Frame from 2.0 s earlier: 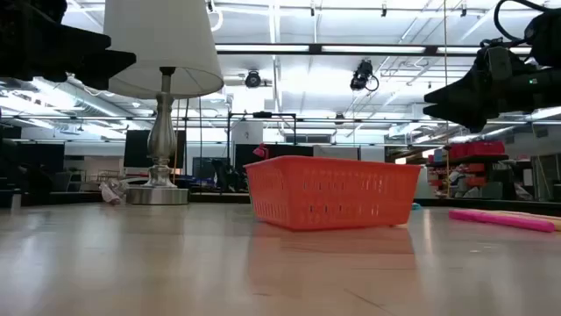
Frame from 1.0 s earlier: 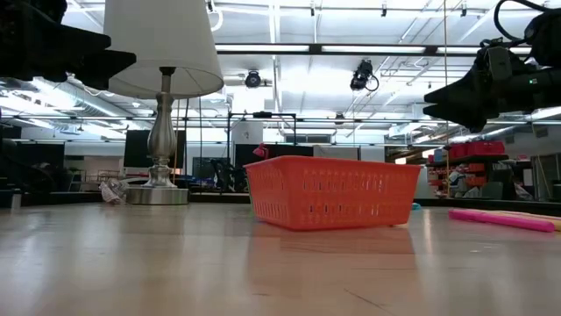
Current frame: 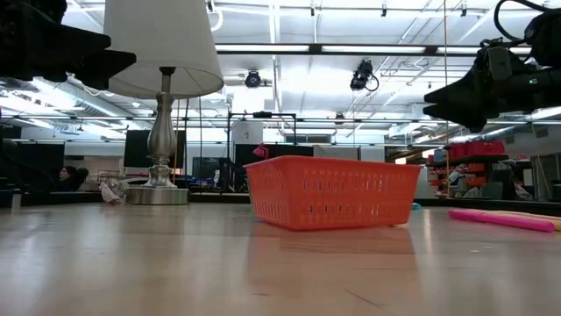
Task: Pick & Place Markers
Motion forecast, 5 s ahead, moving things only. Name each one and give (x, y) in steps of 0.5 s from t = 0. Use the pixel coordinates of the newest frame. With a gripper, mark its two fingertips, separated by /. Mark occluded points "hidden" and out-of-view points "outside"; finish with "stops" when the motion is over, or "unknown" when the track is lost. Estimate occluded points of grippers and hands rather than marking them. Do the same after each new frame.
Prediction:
right gripper: (424, 98)/(423, 111) (424, 98)/(423, 111) (424, 96)/(423, 108) (424, 92)/(424, 108) (425, 91)/(430, 111) (426, 94)/(438, 112) (439, 94)/(459, 108) (457, 97)/(484, 108) (475, 96)/(507, 106) (486, 98)/(522, 106) (477, 104)/(514, 115)

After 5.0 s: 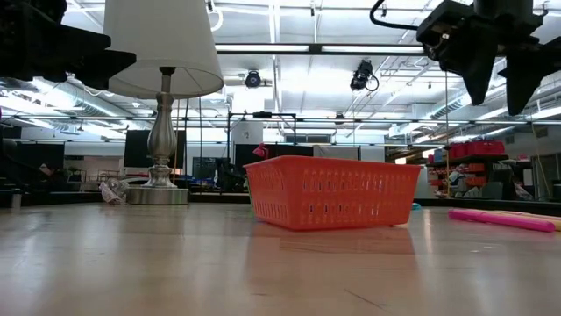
pink marker: (501, 220) (501, 220) (501, 220) (501, 220) (501, 220) (500, 220) (497, 220) (495, 220) (483, 202) (479, 176) (472, 176)
right gripper: (477, 104)/(514, 115) (477, 131)/(514, 138) (477, 159)/(515, 163) (477, 186)/(515, 188) (476, 214)/(515, 213) (480, 221)/(512, 219) (486, 223)/(508, 220) (492, 225)/(505, 221) (482, 207)/(494, 205) (481, 179)/(486, 177) (477, 179)/(479, 177)

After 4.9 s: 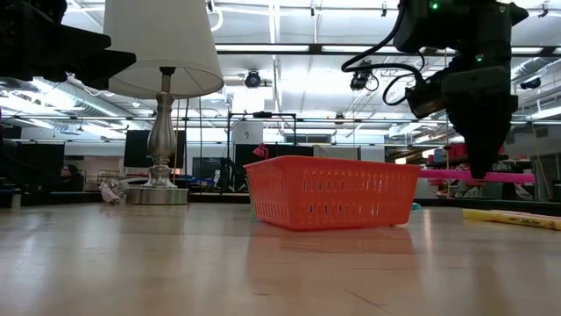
pink marker: (473, 176) (465, 176) (453, 159) (424, 138) (390, 122) (347, 118) (325, 107) (311, 120) (300, 131) (294, 137) hidden
right gripper: (478, 179)/(480, 177) (473, 180)/(476, 177) (472, 162)/(473, 161) (442, 142)/(444, 141) (408, 127)/(410, 126) (368, 126)/(369, 124) (348, 115)/(349, 114) (330, 127)/(331, 125) (315, 136)/(316, 135) (307, 147)/(309, 146) (306, 162)/(308, 160)

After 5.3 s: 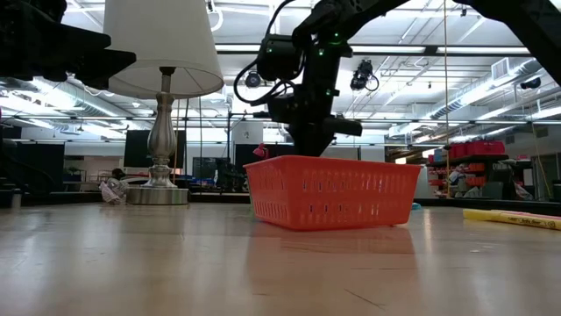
right gripper: (306, 171)/(308, 169) (307, 168)/(309, 166) (311, 164)/(313, 162) (309, 151)/(314, 151) (305, 146)/(316, 149) (321, 142)/(333, 146) (374, 137)/(388, 141) (444, 134)/(461, 138) (480, 121)/(499, 124) (501, 117)/(520, 119) (520, 154)/(543, 158)

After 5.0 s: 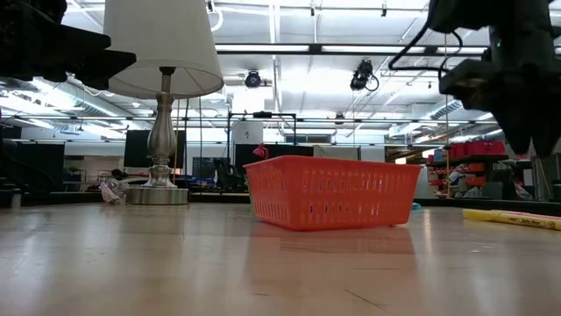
yellow marker: (531, 217) (531, 217) (531, 217) (531, 217) (530, 217) (533, 215) (536, 212) (536, 168) (521, 135) (516, 128) (509, 130)
yellow marker with black lettering: (515, 219) (515, 219) (515, 219) (515, 219) (508, 220) stops
right gripper: (520, 154)/(543, 158) (532, 186)/(558, 189) (522, 203)/(548, 205) (524, 216)/(551, 217) (522, 219)/(549, 219) (529, 218)/(547, 217) (539, 217)/(547, 215) (538, 172)/(545, 170) (523, 138)/(527, 136) (522, 132)/(524, 129) (518, 133)/(520, 131)

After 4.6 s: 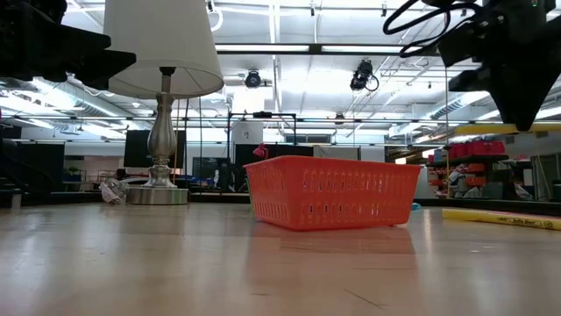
yellow marker: (515, 128) (508, 130) (463, 126) (400, 129) (346, 135) (318, 145) (312, 148) hidden hidden hidden hidden
right gripper: (522, 132)/(524, 129) (517, 133)/(519, 132) (472, 130)/(473, 128) (408, 132)/(409, 130) (353, 138)/(353, 137) (324, 148)/(325, 146) (315, 157)/(317, 156) (309, 171)/(311, 169) (304, 167)/(307, 166) (299, 150)/(306, 151) (295, 134)/(304, 136)

